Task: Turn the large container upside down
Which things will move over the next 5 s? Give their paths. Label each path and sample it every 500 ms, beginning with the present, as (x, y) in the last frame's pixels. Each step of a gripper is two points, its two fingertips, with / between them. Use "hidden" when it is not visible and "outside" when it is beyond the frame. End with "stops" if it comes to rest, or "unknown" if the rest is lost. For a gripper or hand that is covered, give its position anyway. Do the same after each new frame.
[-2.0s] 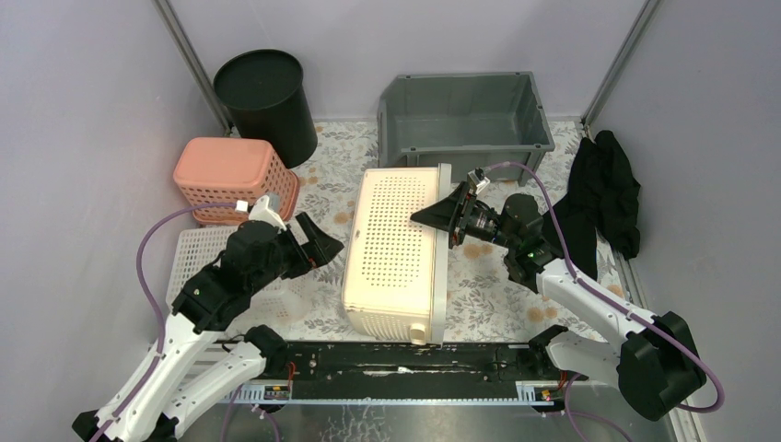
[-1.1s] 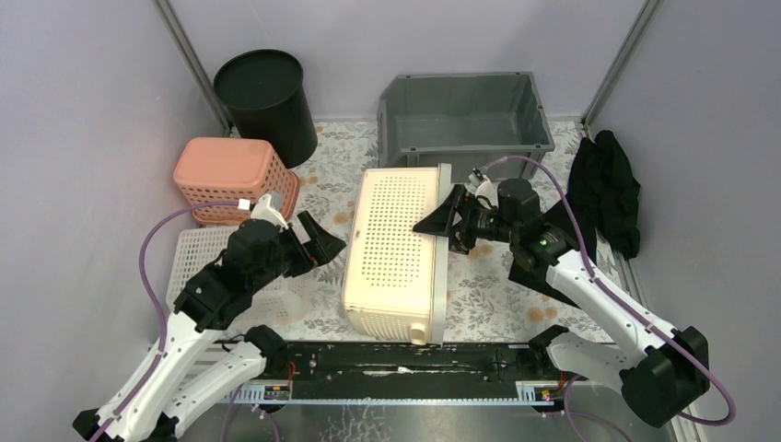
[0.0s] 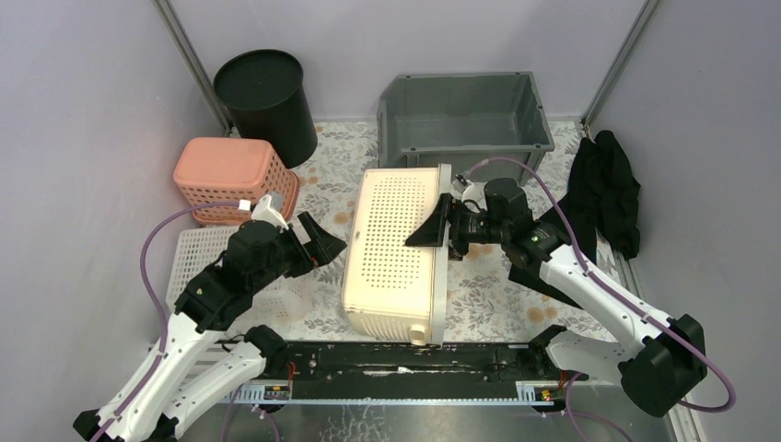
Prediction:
cream perforated basket: (398, 253) (398, 252) (398, 251) (395, 250) (388, 250) (378, 250) (368, 248) (358, 242) (354, 240) (350, 238) (346, 233)
robot's left gripper: (316, 254)/(344, 243) (316, 254)/(344, 243) (316, 254)/(345, 243) (316, 252)/(344, 241) (312, 245)/(339, 234) (309, 245)/(336, 235) (307, 243)/(334, 233) (306, 242)/(333, 231) (306, 243)/(333, 232) (303, 242)/(330, 231) (299, 240)/(327, 229)
robot's right gripper: (406, 242)/(420, 252) (408, 243)/(415, 249) (408, 247)/(409, 249) (400, 240)/(402, 242) (391, 239)/(392, 241) (385, 235)/(386, 237) (377, 230)/(377, 232) (371, 218)/(370, 221) (372, 219)/(371, 221) (365, 219)/(364, 221) (359, 215)/(358, 217)

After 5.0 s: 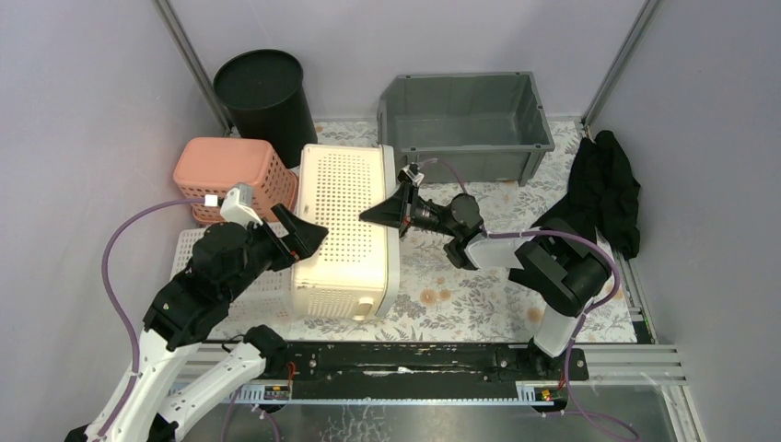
cream perforated basket: (347, 233) (342, 230) (339, 227) (336, 225) (335, 220) (338, 221) (346, 236) (358, 237) (369, 238) stops
robot's left gripper: (299, 241)/(328, 229) (294, 240)/(323, 228) (291, 238)/(320, 226) (289, 236)/(318, 224) (286, 234)/(316, 222) (287, 235)/(316, 223) (298, 242)/(328, 231) (307, 244)/(336, 233) (312, 244)/(340, 233) (321, 243)/(348, 233) (325, 240)/(352, 229)
robot's right gripper: (360, 215)/(359, 217) (353, 212)/(352, 214) (351, 210)/(350, 212) (350, 208)/(349, 210) (349, 204)/(348, 206) (354, 204)/(353, 206) (363, 219)/(362, 221) (377, 227)/(376, 229) (394, 236)/(392, 238) (403, 239)/(401, 241) (406, 242)/(404, 243)

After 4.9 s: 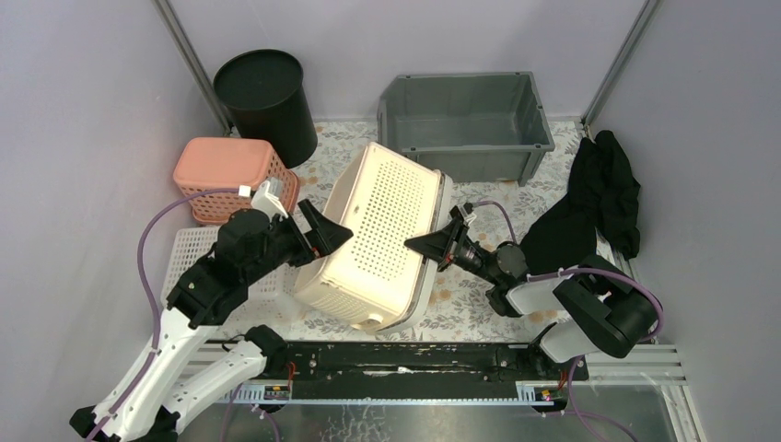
cream perforated basket: (375, 238) (376, 239) (378, 239) (379, 239) (381, 238) (387, 239) stops
robot's left gripper: (324, 241)/(351, 230) (331, 236)/(357, 225) (337, 234)/(362, 224) (344, 233)/(369, 225) (354, 233)/(381, 226) (373, 234)/(401, 229) (376, 233)/(405, 229) stops
robot's right gripper: (405, 241)/(404, 243) (408, 242)/(405, 246) (414, 245)/(409, 253) (418, 243)/(417, 253) (422, 243)/(424, 257) (428, 244)/(430, 257) (429, 245)/(431, 258) (431, 246)/(433, 260) (432, 248)/(435, 262) stops

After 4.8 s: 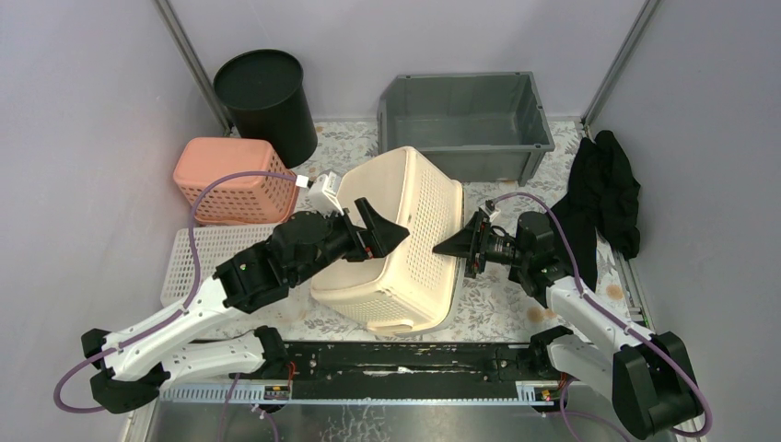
cream perforated basket: (390, 241) (391, 241) (392, 241) (397, 241) (399, 241) (400, 241) (401, 240) (402, 239) (388, 240) (375, 240) (373, 239)
robot's left gripper: (381, 236)/(409, 232) (380, 237)/(409, 233) (381, 238)/(410, 235) (385, 241)/(413, 238) (387, 245)/(416, 242) (389, 246)/(417, 243) (389, 246)/(418, 243) (389, 244)/(418, 241) (388, 242)/(417, 240) (389, 260)/(418, 259) (379, 262)/(409, 261)
robot's right gripper: (433, 250)/(437, 264) (433, 251)/(439, 266) (435, 253)/(441, 269) (442, 251)/(447, 269) (446, 253)/(452, 270) (447, 254)/(452, 272) (448, 252)/(455, 269) (448, 251)/(457, 268) (449, 246)/(459, 264) (455, 230)/(470, 248) (453, 223)/(466, 237)

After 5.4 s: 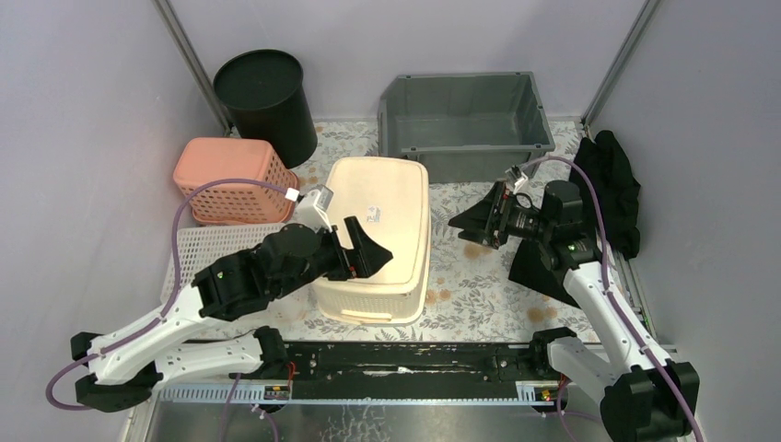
robot's left gripper: (360, 255)/(391, 253) (343, 256)/(374, 253) (335, 258)/(368, 254) (338, 264)/(372, 260) (353, 264)/(387, 261) (370, 257)/(402, 254) stops
robot's right gripper: (450, 222)/(458, 233) (427, 215)/(435, 221) (405, 213)/(417, 217) (407, 226)/(425, 228) (419, 235)/(440, 236) (437, 213)/(460, 217) (464, 155)/(495, 165) (506, 129)/(539, 140) (545, 118)/(573, 131) (532, 129)/(557, 141) (525, 139)/(547, 152)

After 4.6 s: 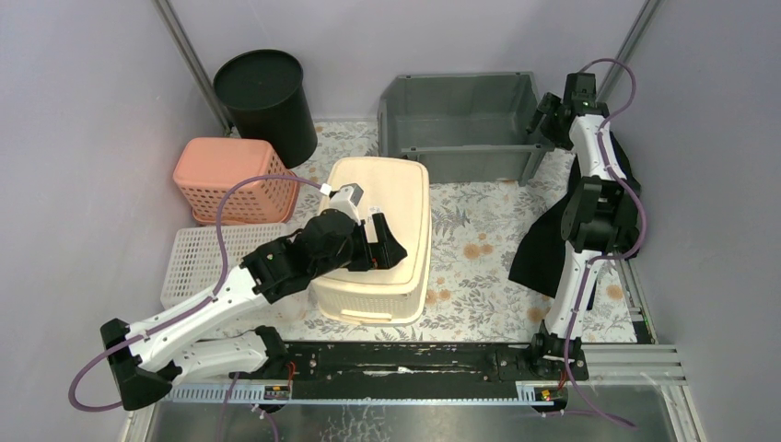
cream perforated basket: (372, 239) (372, 239) (372, 239) (372, 239) (372, 239) (372, 239) (372, 239) (409, 237) (475, 236) (510, 234) (514, 234)
robot's left gripper: (373, 253)/(405, 251) (373, 252)/(404, 250) (372, 252)/(404, 251) (367, 255)/(399, 253) (348, 239)/(383, 237) (305, 234)/(342, 226) (309, 251)/(345, 244) (344, 254)/(376, 247) (412, 255)/(443, 251) (461, 250)/(492, 250) (416, 252)/(446, 252)
robot's right gripper: (529, 132)/(553, 144) (524, 142)/(545, 154) (524, 136)/(547, 151) (526, 120)/(551, 136) (477, 136)/(504, 147) (433, 188)/(459, 191) (411, 225)/(439, 224) (422, 209)/(452, 207) (425, 217)/(456, 215) (447, 214)/(481, 213) (438, 205)/(472, 203)

